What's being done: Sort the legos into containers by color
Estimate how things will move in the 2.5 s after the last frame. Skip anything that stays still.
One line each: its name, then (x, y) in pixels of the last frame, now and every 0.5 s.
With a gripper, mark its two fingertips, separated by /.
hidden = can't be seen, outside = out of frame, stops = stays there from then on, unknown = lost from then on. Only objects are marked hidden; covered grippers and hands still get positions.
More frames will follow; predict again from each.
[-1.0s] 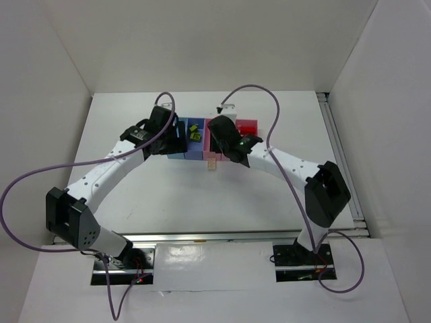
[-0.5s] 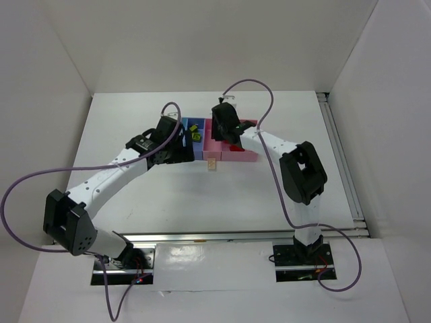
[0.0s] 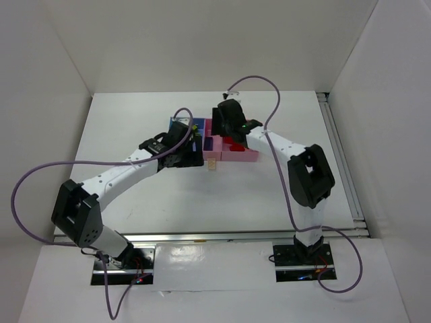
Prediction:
tan lego brick: (211, 164) hidden hidden hidden hidden (176, 139)
robot's left gripper: (184, 163)/(203, 162) (199, 172)/(217, 172) (204, 166)/(215, 165) (209, 170)/(217, 170) (183, 143)/(191, 142) (176, 133)/(188, 131)
robot's right gripper: (214, 128)/(228, 128) (255, 114)/(274, 119) (255, 121)/(275, 125) (255, 122)/(275, 127) stops

